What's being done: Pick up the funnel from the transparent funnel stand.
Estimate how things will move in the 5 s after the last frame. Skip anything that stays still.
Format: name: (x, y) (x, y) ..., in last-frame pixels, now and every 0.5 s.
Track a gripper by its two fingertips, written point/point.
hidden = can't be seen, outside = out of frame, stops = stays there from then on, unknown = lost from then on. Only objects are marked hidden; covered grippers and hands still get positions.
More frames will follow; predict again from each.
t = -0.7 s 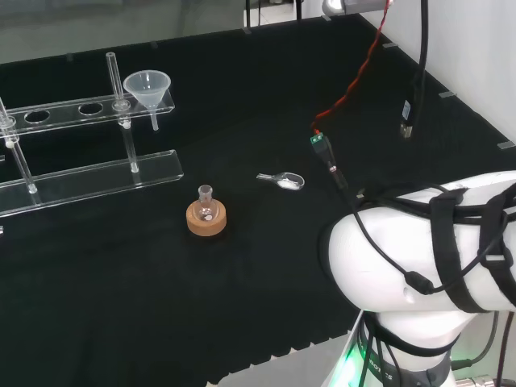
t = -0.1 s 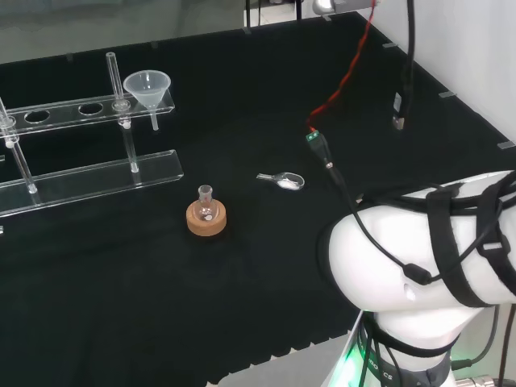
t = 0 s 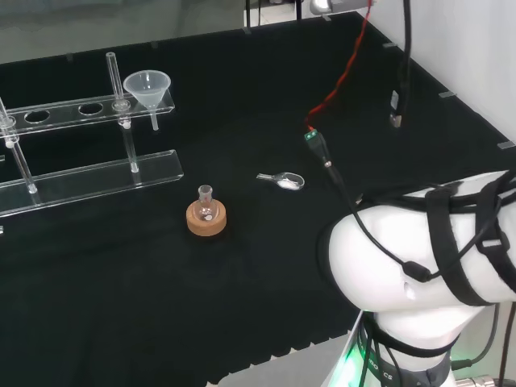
robot gripper: outside outside outside (195, 15)/(212, 0) (177, 31)/(193, 1) (150, 44)/(166, 5) (124, 58)/(140, 8) (104, 74)/(117, 23) (96, 92)/(108, 43) (94, 96)/(108, 47) (103, 100)/(116, 53)

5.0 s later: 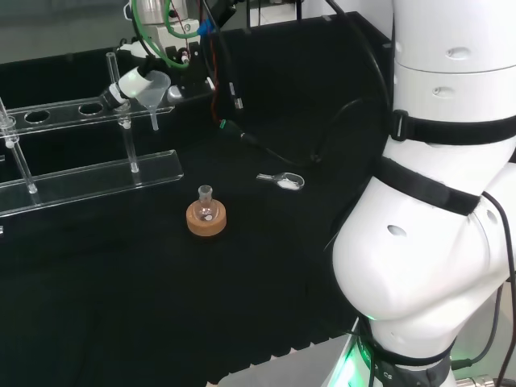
translucent plastic funnel: (148, 91) (148, 91) (149, 92) (149, 93) (149, 94) (149, 94) (149, 95) (149, 94) (149, 91) (149, 83) (149, 68)
robot gripper: (104, 101)/(117, 53) (115, 105)/(126, 59) (120, 108)/(130, 62) (123, 111)/(132, 64) (126, 110)/(135, 65) (130, 109)/(140, 65) (133, 110)/(143, 69) (133, 109)/(143, 71) (132, 105)/(143, 70) (132, 96)/(143, 63) (132, 82)/(143, 48)

